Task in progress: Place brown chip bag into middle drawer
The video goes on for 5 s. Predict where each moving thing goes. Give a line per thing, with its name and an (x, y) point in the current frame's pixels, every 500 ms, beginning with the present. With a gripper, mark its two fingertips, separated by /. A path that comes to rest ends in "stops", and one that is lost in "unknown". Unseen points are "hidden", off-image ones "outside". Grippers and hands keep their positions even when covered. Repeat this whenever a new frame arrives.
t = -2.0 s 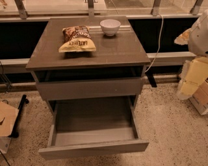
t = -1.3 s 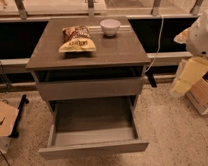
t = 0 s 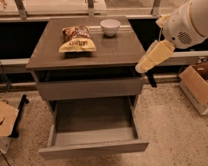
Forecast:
brown chip bag: (77, 40) (77, 40) (77, 40) (77, 40) (77, 40) (77, 40) (77, 40) (77, 40) (76, 40) (77, 40) (82, 41)
robot gripper: (138, 70)/(157, 22) (124, 70)/(143, 26) (113, 68)/(130, 30) (104, 67)/(122, 33) (94, 66)/(114, 38) (88, 62)/(109, 38) (85, 56)/(105, 35) (79, 51)/(97, 34) (75, 50)/(88, 37) (77, 48)/(84, 39) (86, 42)/(88, 39)

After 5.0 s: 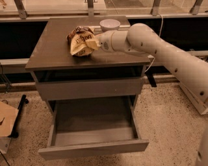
brown chip bag: (82, 41) (85, 60) (89, 79) (96, 97) (110, 115) (108, 112) (106, 109) (105, 112) (104, 116) (104, 118) (104, 119)
robot gripper: (86, 42)/(88, 39) (90, 58)/(93, 54) (94, 75)/(98, 69) (101, 91)/(105, 85) (113, 108)/(118, 102) (111, 105)/(116, 99) (109, 103)/(113, 98) (109, 107)/(112, 102) (108, 111)/(112, 106) (108, 113)/(111, 109) (105, 116)/(111, 107)

